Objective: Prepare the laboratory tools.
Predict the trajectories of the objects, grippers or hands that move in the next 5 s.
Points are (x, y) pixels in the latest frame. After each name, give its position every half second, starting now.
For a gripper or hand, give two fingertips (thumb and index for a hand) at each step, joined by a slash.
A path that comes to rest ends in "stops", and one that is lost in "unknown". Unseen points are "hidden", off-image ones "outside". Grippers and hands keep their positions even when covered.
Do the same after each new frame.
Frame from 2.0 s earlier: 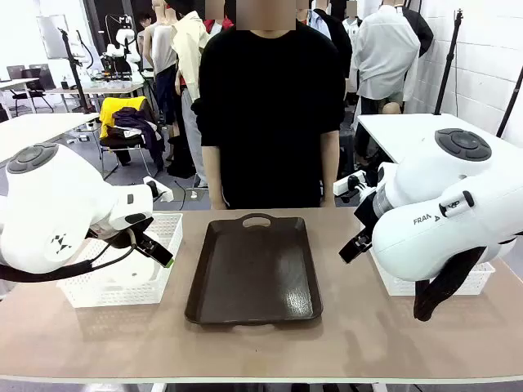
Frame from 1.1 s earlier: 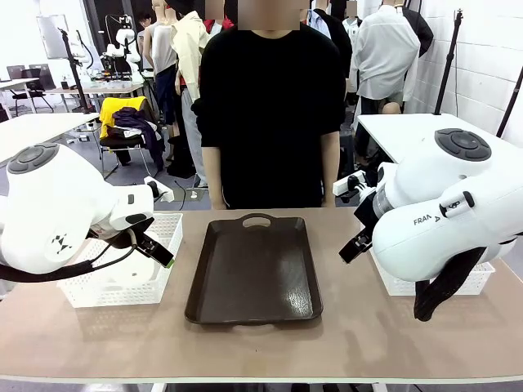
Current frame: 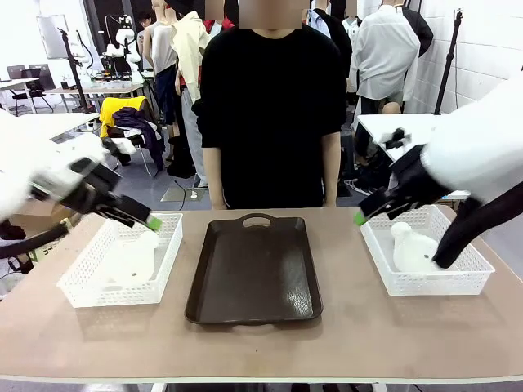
hand on the left: (227, 220)/(221, 231) (227, 220)/(221, 231) (232, 220)/(226, 231) (237, 219)/(231, 231) (242, 218)/(236, 231) stops
hand on the right: (321, 217)/(326, 229) (321, 217)/(326, 229) (326, 215)/(332, 227) (338, 207)/(344, 219) (369, 182)/(378, 191) (385, 170)/(397, 180) (377, 177)/(391, 191) (371, 182)/(386, 200) (368, 179)/(383, 197) stops
robot's left gripper: (157, 225)/(135, 222) (111, 201)/(112, 217) (79, 200)/(96, 228) stops
robot's right gripper: (390, 216)/(360, 218) (412, 202)/(404, 181) (421, 223)/(423, 195) (424, 231)/(423, 202) (424, 231)/(423, 203) (424, 231)/(423, 203) (424, 231)/(423, 203) (427, 228)/(425, 200) (440, 176)/(410, 158) (454, 201)/(413, 195) (444, 216)/(405, 211)

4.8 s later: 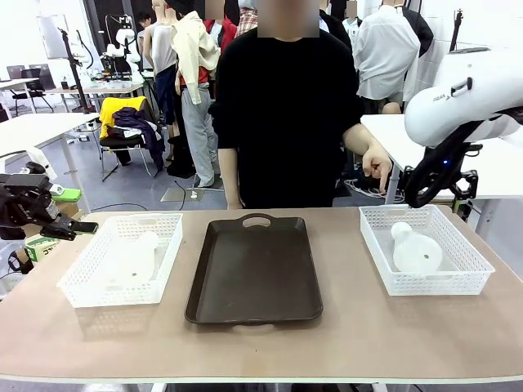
hand on the right: (367, 176)/(382, 193) (367, 179)/(382, 195) (355, 193)/(366, 207) (343, 206)/(350, 219) (336, 215)/(340, 226) (337, 215)/(341, 226) (337, 215)/(341, 226) (337, 215)/(342, 226) (337, 215)/(341, 226) stops
robot's right gripper: (452, 213)/(412, 208) (448, 214)/(408, 209) (439, 219)/(401, 218) (431, 227)/(394, 224) (424, 229)/(389, 228) (419, 232)/(385, 232) (418, 233)/(386, 232) (411, 240)/(393, 240) stops

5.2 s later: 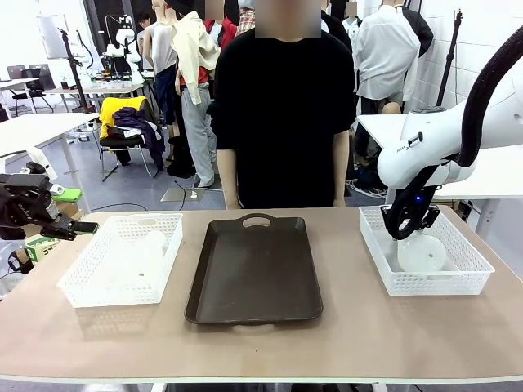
translucent white conical flask: (419, 249) (421, 247) (431, 236) (437, 227) (434, 225) (435, 225) (434, 224) (432, 223) (407, 207) (355, 197) (325, 202)
hand on the left: (243, 219)/(237, 231) (244, 219)/(238, 231) (245, 217)/(239, 229) (254, 205)/(247, 216) (261, 183)/(257, 191) (258, 190)/(251, 200) (260, 200)/(250, 216) (260, 198)/(249, 213) (260, 198)/(248, 212) (258, 198)/(248, 210) (234, 183)/(226, 185)
robot's right gripper: (414, 240)/(396, 240) (414, 240)/(396, 240) (423, 220)/(403, 221) (422, 209)/(402, 209) (420, 208)/(399, 209) (420, 208)/(400, 209) (420, 208)/(400, 209) (420, 208)/(399, 208) (397, 191)/(377, 192) (344, 179)/(325, 181) (311, 183)/(293, 187)

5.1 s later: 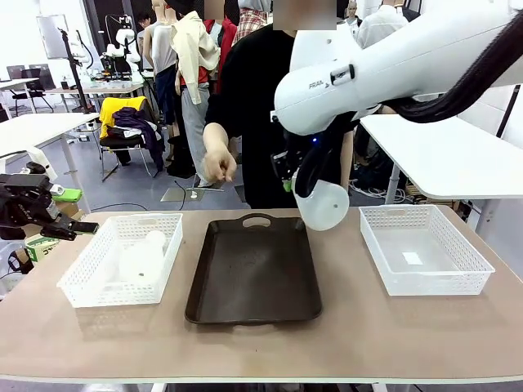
translucent white conical flask: (320, 203) (298, 222) (288, 231) (287, 232) (287, 232) (287, 232) (287, 232) (287, 232) (287, 232) (283, 228) (269, 208)
hand on the left: (230, 180)/(222, 180) (226, 161)/(209, 132) (226, 154)/(204, 113) (224, 160)/(204, 116) (221, 172)/(204, 135) (221, 180)/(198, 162) (218, 187)/(194, 176) (212, 192)/(208, 174) (215, 155)/(212, 185) (234, 162)/(237, 167) (228, 196)/(222, 204)
hand on the right: (338, 215)/(342, 226) (338, 214)/(342, 226) (337, 214)/(342, 225) (338, 214)/(342, 225) (337, 213)/(342, 225) (337, 212)/(341, 225) (338, 212)/(343, 225) (339, 212)/(344, 225) (338, 212)/(343, 225) (333, 213)/(338, 226) (323, 214)/(328, 226)
robot's right gripper: (305, 186)/(287, 189) (281, 208)/(265, 212) (276, 215)/(260, 218) (275, 215)/(259, 219) (275, 215)/(259, 219) (275, 215)/(259, 219) (275, 215)/(259, 219) (275, 215)/(259, 219) (275, 215)/(259, 219) (271, 214)/(255, 217) (252, 189)/(238, 190)

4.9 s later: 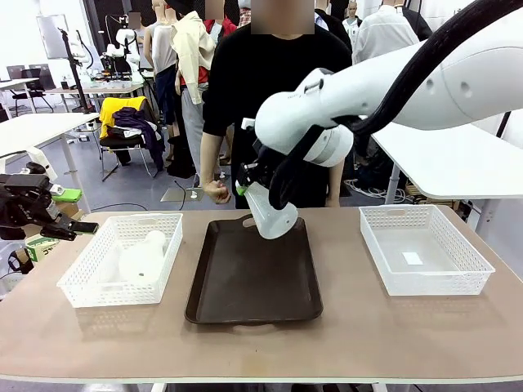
translucent white conical flask: (270, 211) (266, 199) (266, 198) (270, 203) (270, 203) (268, 212) (260, 205) (253, 212) (247, 220) (245, 222) (245, 225)
hand on the left: (228, 192)/(223, 198) (226, 214)/(220, 226) (219, 217)/(212, 229) stops
hand on the right: (324, 214)/(329, 226) (317, 213)/(322, 225) (310, 214)/(315, 226) stops
robot's right gripper: (255, 193)/(241, 194) (245, 179)/(235, 180) (241, 174)/(239, 180) (246, 177)/(249, 186) (245, 179)/(248, 187) (246, 187)/(252, 198) (246, 178)/(251, 191) (246, 183)/(251, 194) (237, 191)/(242, 201) (232, 195)/(237, 204) (232, 199)/(237, 208)

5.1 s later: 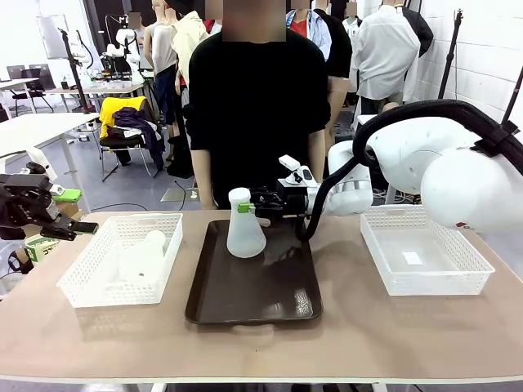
hand on the left: (218, 218)/(212, 231) (218, 219)/(211, 231) (217, 219)/(210, 231) (216, 219)/(210, 232) (216, 220)/(210, 232) (218, 220)/(211, 232) (221, 218)/(214, 231) (227, 215)/(221, 228) (227, 206)/(221, 218) (201, 182)/(191, 192) (163, 191)/(139, 204)
hand on the right: (310, 215)/(315, 227) (309, 215)/(313, 227) (308, 215)/(313, 227) (308, 215)/(312, 227) (308, 215)/(313, 227) (309, 215)/(314, 228) (313, 215)/(318, 227) (322, 213)/(327, 225) (330, 210)/(335, 223) (336, 206)/(341, 220) (337, 208)/(342, 221)
robot's right gripper: (232, 199)/(237, 208) (234, 194)/(242, 207) (234, 189)/(242, 202) (234, 193)/(242, 206) (234, 192)/(242, 205) (246, 176)/(251, 188) (282, 178)/(280, 188) (300, 173)/(293, 185) stops

